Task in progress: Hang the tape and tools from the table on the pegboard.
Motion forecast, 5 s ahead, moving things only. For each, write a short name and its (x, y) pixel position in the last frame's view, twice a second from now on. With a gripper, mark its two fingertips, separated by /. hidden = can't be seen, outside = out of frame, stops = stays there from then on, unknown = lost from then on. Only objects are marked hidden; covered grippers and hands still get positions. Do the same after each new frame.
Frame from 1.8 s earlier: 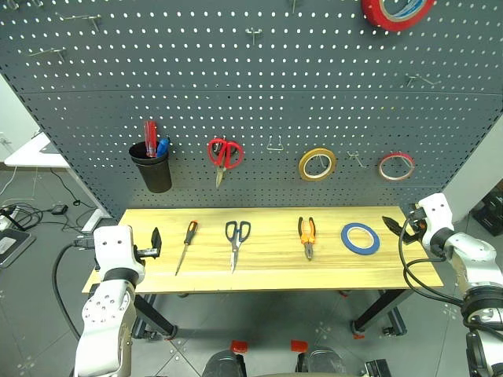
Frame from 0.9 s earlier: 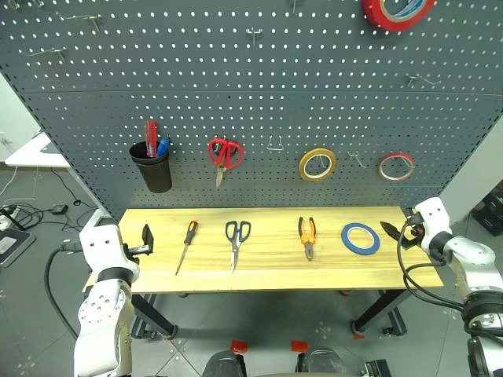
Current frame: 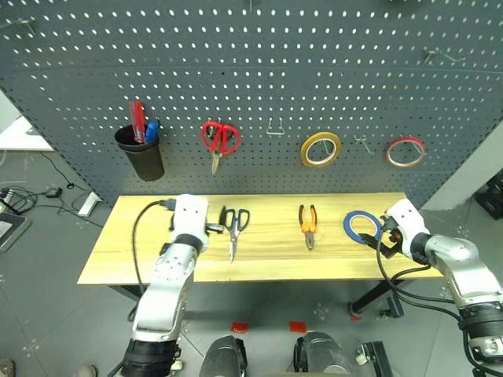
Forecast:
blue tape roll: (363, 228) (362, 219) (361, 215) (361, 215) (362, 210) (369, 200) (365, 199) (376, 170) (386, 130) (380, 115) (375, 117)
orange-handled pliers: (308, 225) (308, 217) (307, 214) (307, 213) (306, 210) (309, 200) (308, 200) stops
blue-handled scissors: (235, 231) (230, 224) (227, 221) (227, 221) (226, 218) (226, 208) stops
black and orange screwdriver: (183, 233) (177, 228) (174, 225) (174, 225) (172, 223) (167, 213) stops
left gripper: (191, 204)/(225, 206) (245, 207)/(270, 224) (270, 209)/(291, 233) (275, 201)/(300, 221) (273, 212)/(294, 236) (278, 207)/(298, 233) (285, 208)/(303, 238) (288, 181)/(310, 211) (293, 165)/(318, 196) (272, 181)/(294, 212) (235, 199)/(256, 227)
right gripper: (358, 233)/(380, 217) (347, 225)/(369, 210) (344, 225)/(364, 209) (347, 222)/(366, 207) (352, 225)/(370, 208) (354, 215)/(375, 203) (350, 209)/(357, 205) (351, 188)/(360, 182) (357, 153)/(367, 144) (335, 179)/(357, 166) (305, 207)/(334, 198)

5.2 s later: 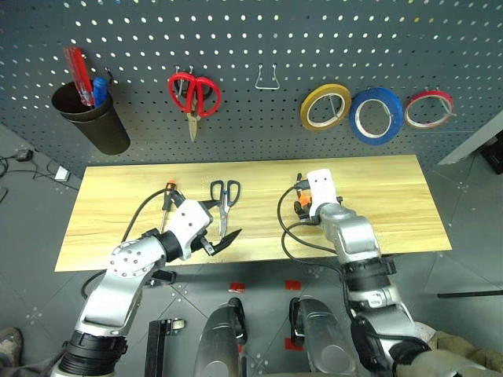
blue tape roll: (376, 116) (376, 116) (379, 116) (376, 116) (383, 117) (386, 118) (389, 120) stops
orange-handled pliers: (307, 198) (307, 197) (305, 199) (261, 63) (246, 25) (264, 36) (276, 51) (288, 67) (287, 70) stops
left gripper: (221, 202)/(242, 229) (216, 196)/(239, 225) (215, 188)/(241, 215) (188, 174)/(221, 194) (208, 155)/(242, 173) (218, 147)/(252, 164) (216, 153)/(251, 167) (214, 159)/(251, 170) (209, 185)/(244, 190) (197, 221)/(229, 219) (214, 219)/(232, 217)
right gripper: (296, 206)/(325, 200) (291, 204)/(318, 200) (300, 203)/(309, 202) (250, 88)/(268, 80) (230, 43)/(249, 39) (252, 58)/(271, 53) (263, 86)/(290, 80) (274, 114)/(310, 107) (270, 161)/(300, 145) (258, 231)/(274, 200) (256, 230)/(273, 199)

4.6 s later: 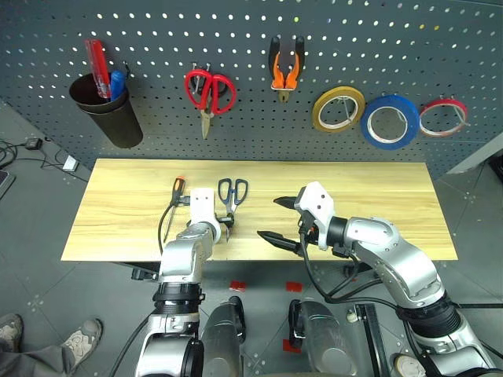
blue tape roll: (390, 122) (388, 122) (386, 121) (382, 120) (377, 118) (375, 118) (374, 118) (374, 118) (381, 117) (384, 108) (388, 101)
orange-handled pliers: (285, 70) (284, 71) (282, 71) (277, 71) (272, 70) (269, 70) (268, 70) (268, 70) (275, 66) (271, 52) (270, 44)
blue-handled scissors: (232, 205) (232, 204) (228, 197) (208, 166) (189, 136) (186, 122) (189, 116) (193, 111) (198, 110) (189, 100) (186, 93)
black and orange screwdriver: (174, 207) (173, 207) (173, 207) hidden hidden hidden hidden (164, 211) (166, 208) (160, 204) (158, 202)
left gripper: (202, 222)/(231, 220) (217, 218)/(232, 217) (225, 209)/(229, 209) (204, 183)/(209, 183) (183, 156)/(189, 156) (174, 155)/(186, 156) (168, 183)/(193, 183) (155, 205)/(191, 205) (127, 207)/(162, 206) (135, 200)/(167, 199) (145, 198)/(171, 196)
right gripper: (257, 232)/(273, 201) (256, 230)/(273, 199) (256, 225)/(274, 193) (256, 208)/(277, 174) (257, 192)/(281, 154) (254, 188)/(280, 151) (252, 204)/(275, 170) (241, 216)/(263, 185) (207, 217)/(232, 183) (210, 217)/(233, 184) (204, 212)/(229, 179)

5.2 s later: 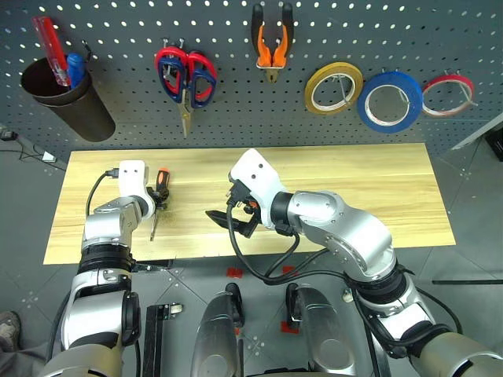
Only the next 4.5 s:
blue tape roll: (390, 101) (385, 101) (373, 116) (370, 126) (366, 135) (363, 134) (360, 134) (356, 134) (353, 138) (348, 149)
orange-handled pliers: (272, 44) (266, 45) (266, 65) (269, 77) (272, 90) (270, 89) (266, 89) (262, 92) (262, 99) (262, 114)
blue-handled scissors: (186, 93) (180, 93) (188, 107) (196, 116) (204, 125) (202, 125) (200, 125) (199, 128) (201, 134) (205, 146)
black and orange screwdriver: (159, 202) (162, 206) (144, 179) (105, 98) (67, 17) (69, 43) (88, 95) (105, 114) (117, 124) (129, 137)
left gripper: (153, 198)/(165, 196) (158, 193)/(165, 193) (139, 170)/(149, 171) (99, 87)/(109, 87) (58, 3)/(69, 3) (58, 25)/(70, 25) (47, 45)/(81, 46) (101, 71)/(149, 78) (146, 143)/(191, 146) (152, 202)/(190, 200)
right gripper: (205, 211)/(229, 179) (225, 221)/(244, 183) (231, 217)/(247, 174) (219, 191)/(239, 152) (206, 166)/(231, 129) (201, 166)/(227, 131) (197, 167)/(224, 131) (208, 173)/(234, 139) (249, 190)/(275, 166) (303, 207)/(331, 196)

